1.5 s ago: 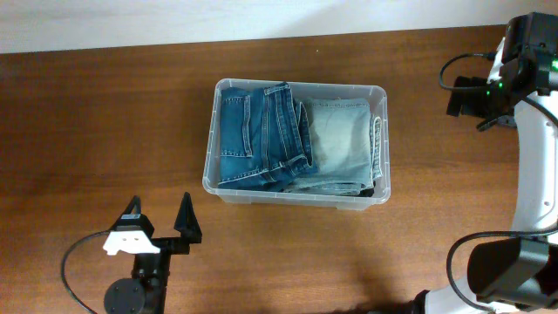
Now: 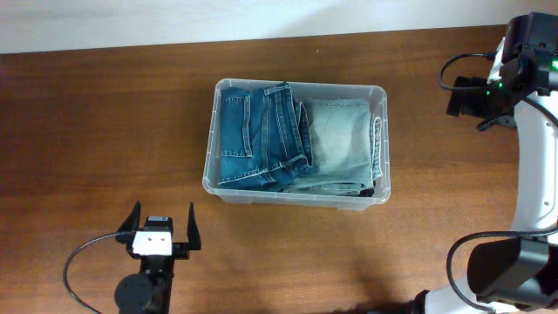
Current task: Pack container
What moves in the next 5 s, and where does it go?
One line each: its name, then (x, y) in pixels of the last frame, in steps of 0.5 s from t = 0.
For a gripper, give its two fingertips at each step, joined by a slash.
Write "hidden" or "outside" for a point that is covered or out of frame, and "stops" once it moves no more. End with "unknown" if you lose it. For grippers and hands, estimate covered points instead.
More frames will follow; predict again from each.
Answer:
robot's right gripper: (456, 106)/(505, 117) (456, 106)/(505, 117) (456, 106)/(506, 117) (479, 102)/(543, 115) (482, 181)/(556, 182) (420, 186)/(476, 183) (401, 178)/(448, 177) (401, 180)/(447, 182) (394, 186)/(437, 187) stops

